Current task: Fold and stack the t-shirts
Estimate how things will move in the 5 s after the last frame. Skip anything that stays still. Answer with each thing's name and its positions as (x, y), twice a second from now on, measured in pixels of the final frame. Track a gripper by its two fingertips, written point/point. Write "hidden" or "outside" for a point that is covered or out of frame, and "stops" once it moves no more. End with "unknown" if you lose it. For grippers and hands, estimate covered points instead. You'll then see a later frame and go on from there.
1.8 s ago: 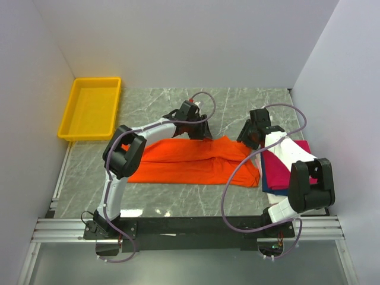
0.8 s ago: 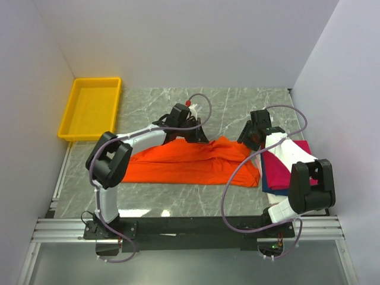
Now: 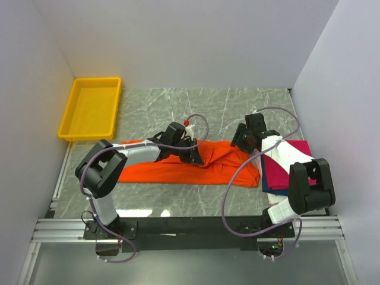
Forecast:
orange t-shirt: (189, 163) (189, 163) (189, 163) (188, 164) (188, 165) (188, 165) (188, 162) (189, 159) (196, 162) (200, 160) (202, 157)
robot's left gripper: (203, 164)/(203, 164) (202, 166)/(202, 166) (200, 165)/(200, 165) (198, 165)/(198, 165) (197, 164)/(197, 164) (172, 151)/(181, 148) (147, 154)/(154, 152) (154, 162)/(159, 159) (175, 184)/(184, 178) (175, 173)/(181, 172) (187, 190)/(192, 192)
robot's right gripper: (231, 145)/(240, 149) (228, 149)/(235, 152) (232, 157)/(232, 157) (231, 172)/(231, 172) (228, 178)/(228, 179) (229, 171)/(236, 175) (222, 163)/(230, 167) (215, 136)/(222, 139) (204, 115)/(215, 117) (221, 112)/(231, 115) (222, 133)/(227, 135)

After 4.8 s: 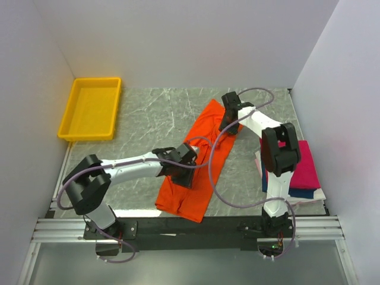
orange t-shirt: (199, 160) (206, 152) (213, 143) stops
robot's left gripper: (186, 186)/(191, 187) (198, 188)/(203, 190) (211, 173)/(221, 176) (186, 173)/(191, 174) (180, 190)/(188, 191) (184, 186)/(192, 189) (186, 189)/(192, 191) (186, 192)/(186, 192) (183, 194)/(183, 194) (181, 194)/(186, 195) (179, 192)/(184, 192)
robot's right gripper: (223, 132)/(228, 134) (221, 121)/(226, 123) (222, 108)/(233, 112) (228, 104)/(239, 109) (217, 164)/(225, 166) (210, 176)/(216, 177) (208, 180)/(213, 181) (206, 186)/(210, 186) (204, 190)/(207, 190) (205, 190)/(209, 190) (203, 192)/(205, 192)

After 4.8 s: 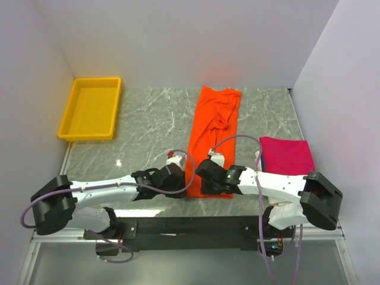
robot's left gripper: (181, 192)/(187, 193) (179, 198)/(183, 198) (178, 196)/(181, 196) (184, 197)/(184, 197) (188, 193)/(188, 193) (188, 194)/(188, 194) (181, 195)/(188, 195) (179, 190)/(187, 190) (178, 193)/(187, 194) (175, 178)/(184, 177) (174, 170)/(184, 170)
robot's right gripper: (201, 191)/(207, 191) (201, 188)/(201, 188) (186, 176)/(186, 176) (187, 178)/(187, 178) (201, 190)/(201, 190) (207, 196)/(207, 196) (209, 196)/(214, 197) (217, 192)/(220, 193) (225, 196)/(230, 197) (229, 144)/(237, 149) (220, 107)/(228, 111)

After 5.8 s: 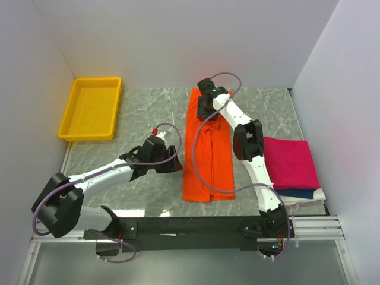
orange t-shirt: (208, 145) (198, 150) (195, 151) (195, 151) (195, 151) (195, 151) (194, 151) (193, 152) (191, 155) (189, 152) (189, 144)
robot's left gripper: (173, 169)/(182, 168) (166, 169)/(176, 167) (172, 192)/(181, 190) (183, 198)/(188, 195) (188, 200)/(193, 197) (186, 214)/(194, 210) (194, 214)/(197, 212) (182, 208)/(182, 208) (168, 225)/(168, 225) (174, 186)/(174, 186) (177, 163)/(177, 163)
robot's right gripper: (200, 120)/(209, 121) (180, 120)/(190, 122) (197, 103)/(208, 107) (222, 163)/(234, 166) (225, 186)/(235, 188) (229, 193)/(236, 194) (231, 194)/(232, 194) (222, 200)/(222, 200) (214, 212)/(214, 212) (212, 183)/(212, 183) (207, 158)/(207, 158)

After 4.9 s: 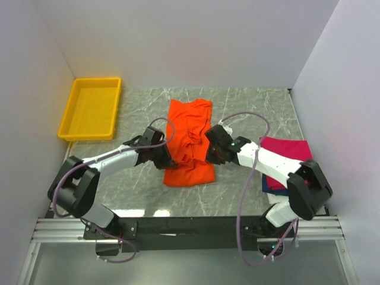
orange t-shirt: (189, 144) (190, 140) (190, 138) stops
robot's left gripper: (177, 166)/(177, 166) (177, 151)/(177, 151) (176, 148)/(176, 148) (171, 143)/(177, 138) (178, 146)/(178, 146) (179, 165)/(179, 165) (177, 168)/(177, 168) (177, 167)/(177, 167) (165, 161)/(166, 159) (163, 171)/(167, 169) (166, 169)/(168, 168)
robot's right gripper: (207, 161)/(207, 161) (210, 152)/(210, 152) (212, 147)/(212, 147) (212, 139)/(217, 141) (206, 139)/(208, 139) (187, 151)/(188, 151) (188, 143)/(189, 143) (189, 139)/(190, 139) (199, 130)/(206, 132) (214, 167)/(220, 169) (212, 167)/(218, 169)

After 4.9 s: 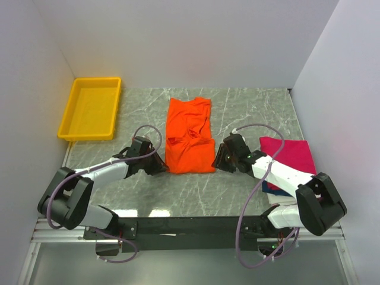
orange t-shirt: (190, 136) (190, 136) (190, 137) (189, 143) (188, 151) stops
robot's left gripper: (165, 170)/(168, 168) (167, 170)/(167, 170) (165, 171)/(165, 171) (162, 176)/(162, 176) (155, 193)/(161, 189) (172, 162)/(172, 162) (174, 158)/(174, 158) (171, 156)/(171, 156) (169, 148)/(170, 148) (156, 178)/(162, 175) (154, 194)/(161, 189)
robot's right gripper: (212, 165)/(219, 167) (210, 171)/(217, 173) (213, 170)/(213, 170) (215, 174)/(215, 174) (211, 190)/(218, 191) (202, 158)/(203, 158) (196, 156)/(196, 156) (196, 154)/(196, 154) (200, 148)/(200, 148) (212, 185)/(216, 185) (211, 191)/(217, 193)

